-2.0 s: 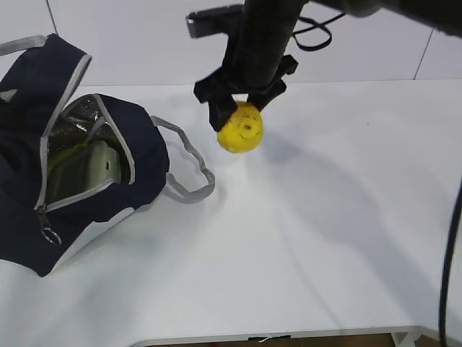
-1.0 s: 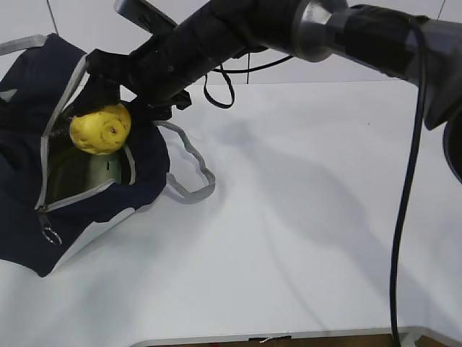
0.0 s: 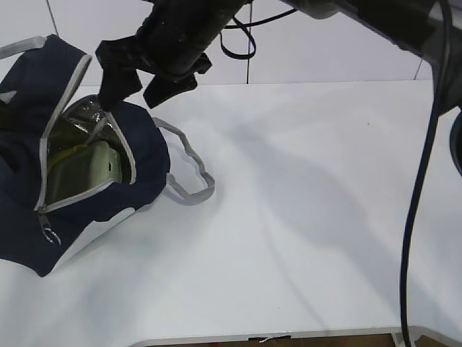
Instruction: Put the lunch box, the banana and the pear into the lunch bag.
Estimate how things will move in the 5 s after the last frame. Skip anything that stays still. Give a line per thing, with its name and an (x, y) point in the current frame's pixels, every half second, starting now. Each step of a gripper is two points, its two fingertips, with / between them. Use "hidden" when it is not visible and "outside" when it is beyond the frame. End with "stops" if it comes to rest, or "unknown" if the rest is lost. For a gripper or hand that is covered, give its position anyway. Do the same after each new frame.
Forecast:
navy lunch bag: (69, 159) (69, 159) (69, 159) (71, 159) (91, 150) (148, 135) (209, 135) (226, 136) (247, 135) (260, 135) (257, 136)
pale green lunch box: (81, 177) (81, 177) (81, 177) (82, 176) (103, 166) (165, 147) (223, 145) (239, 146) (257, 155) (269, 160) (266, 159)
yellow banana: (61, 160) (61, 160) (61, 160) (63, 159) (85, 153) (144, 141) (196, 140) (212, 138) hidden hidden hidden
robot's left gripper: (20, 129)/(20, 129) (20, 129)/(20, 129) (20, 129)/(20, 129) (22, 123)/(22, 123) (52, 131)/(52, 131) (104, 107)/(104, 107) (170, 120)/(170, 120) (171, 116)/(172, 115) (167, 92)/(177, 71) (170, 94)/(178, 74) (164, 117)/(172, 104)
robot's right gripper: (115, 103)/(153, 100) (144, 135)/(179, 128) (145, 150)/(179, 143) (159, 158)/(165, 156) (170, 134)/(171, 134) (232, 89)/(233, 88) (275, 70)/(276, 70) (271, 76)/(277, 71) (264, 78)/(287, 60) (264, 69)/(289, 52) (251, 81)/(271, 69)

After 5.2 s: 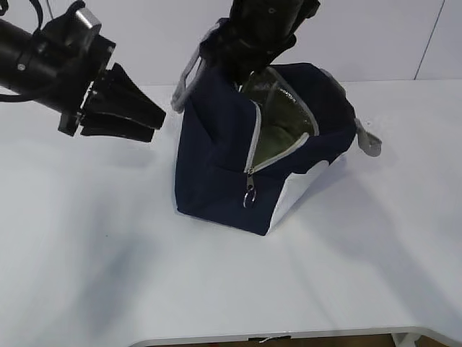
navy lunch bag: (256, 137) (247, 140) (238, 141) (237, 137) stops
pale green lunch box: (264, 159) (257, 159) (248, 159) stops
robot's left gripper: (154, 135)/(163, 124) (134, 162)/(145, 153) (89, 179)/(102, 176) (83, 177)/(96, 174) (79, 178)/(93, 176) (72, 178)/(86, 176) (66, 177)/(80, 176) stops
robot's right gripper: (239, 79)/(256, 69) (207, 77)/(225, 71) (173, 82)/(192, 80) (167, 49)/(187, 46) (181, 31)/(201, 28) outside (334, 95)/(359, 89) (324, 195)/(346, 187) (282, 215)/(302, 206) (247, 216)/(267, 206) (218, 222)/(236, 212)

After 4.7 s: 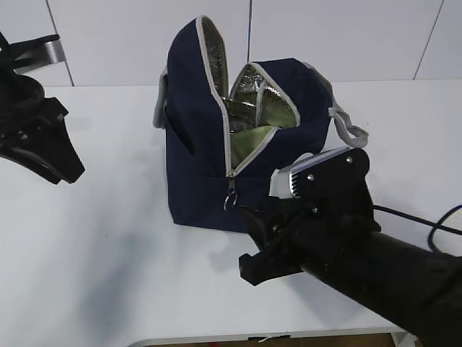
robot's right gripper: (239, 216)/(258, 206) (221, 220)/(239, 211) (219, 215)/(237, 207) (220, 213)/(247, 204) (211, 213)/(241, 202) (211, 217)/(241, 207) (211, 219)/(240, 210) (209, 211)/(239, 202) (214, 206)/(237, 200) (218, 205)/(234, 201) (221, 204)/(230, 202)

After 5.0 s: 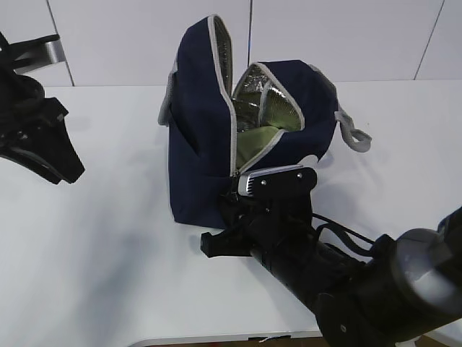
navy lunch bag: (244, 134) (244, 134) (241, 134) (241, 136) (229, 137) (214, 141) (207, 150) (208, 149) (207, 146) stops
robot's left gripper: (66, 177)/(79, 176) (66, 177)/(80, 176) (69, 176)/(82, 175) (69, 176)/(82, 175) (70, 175)/(81, 176) (85, 192)/(94, 197) (112, 182)/(121, 189) (123, 176)/(134, 185) (134, 141)/(145, 149) (143, 134)/(151, 141) (147, 138)/(147, 138)
robot's right gripper: (222, 204)/(230, 202) (220, 201)/(221, 201) (218, 189)/(219, 189) (222, 202)/(223, 202) (192, 179)/(193, 178) (176, 165)/(177, 164) (171, 129)/(172, 127) (181, 92)/(182, 91) (180, 68)/(181, 67) (181, 68)/(182, 67) (186, 61)/(186, 59)

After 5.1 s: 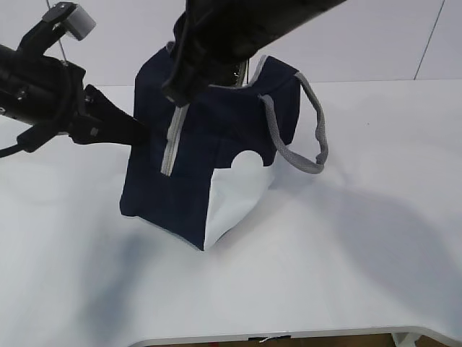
navy lunch bag: (207, 143) (206, 141) (205, 143) (207, 152) (205, 157) (203, 158) (199, 158) (189, 160) (178, 165) stops
robot's left gripper: (146, 137)/(147, 137) (145, 140)/(146, 140) (144, 143)/(144, 143) (144, 127)/(154, 134) (148, 86)/(162, 91) (165, 95)/(171, 96) (157, 106)/(157, 106) (147, 120)/(148, 121) (133, 131)/(133, 131) (131, 131)/(132, 132) (123, 64)/(141, 60)
robot's right gripper: (185, 49)/(186, 48) (207, 19)/(208, 17) (220, 8)/(221, 6) (222, 32)/(223, 31) (212, 43)/(213, 43) (208, 41)/(209, 40) (227, 30)/(229, 29) (244, 23)/(246, 23) (234, 42)/(235, 41) (231, 59)/(232, 59) (228, 53)/(229, 53)

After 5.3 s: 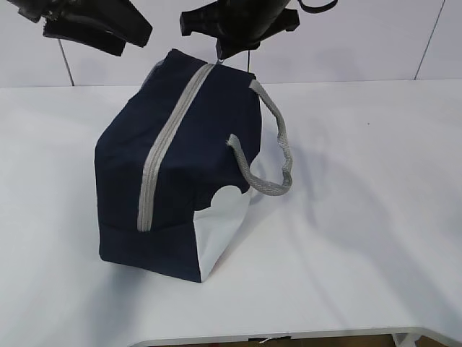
robot's left gripper: (129, 50)/(149, 41) (148, 81)/(168, 71) (162, 89)/(176, 80) (165, 88)/(165, 88) (161, 88)/(161, 88) (160, 87)/(160, 87) (143, 96)/(161, 89) (123, 83)/(146, 76) (28, 29)/(58, 30) outside outside
robot's right gripper: (227, 53)/(228, 53) (224, 55)/(225, 55) (223, 55)/(225, 55) (226, 69)/(227, 69) (233, 99)/(234, 99) (230, 91)/(232, 91) (225, 49)/(250, 51) outside outside (359, 0)/outside outside

